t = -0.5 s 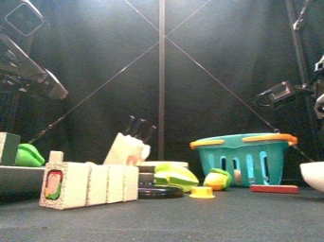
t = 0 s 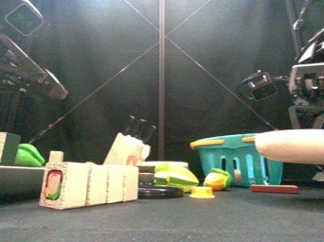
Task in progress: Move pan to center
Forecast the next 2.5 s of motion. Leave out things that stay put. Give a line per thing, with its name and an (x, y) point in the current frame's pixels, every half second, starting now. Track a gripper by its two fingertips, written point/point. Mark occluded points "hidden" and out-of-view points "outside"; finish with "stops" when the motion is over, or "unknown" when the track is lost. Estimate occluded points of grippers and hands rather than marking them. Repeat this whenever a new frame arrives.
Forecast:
pale pink pan: (299, 147) (284, 164) (264, 187) (267, 184) (270, 180) (273, 177)
right gripper: (302, 144)/(307, 144) (283, 159)/(288, 159) (264, 180)/(269, 180) (265, 177)/(271, 177) (266, 173)/(273, 174) (267, 171)/(274, 172)

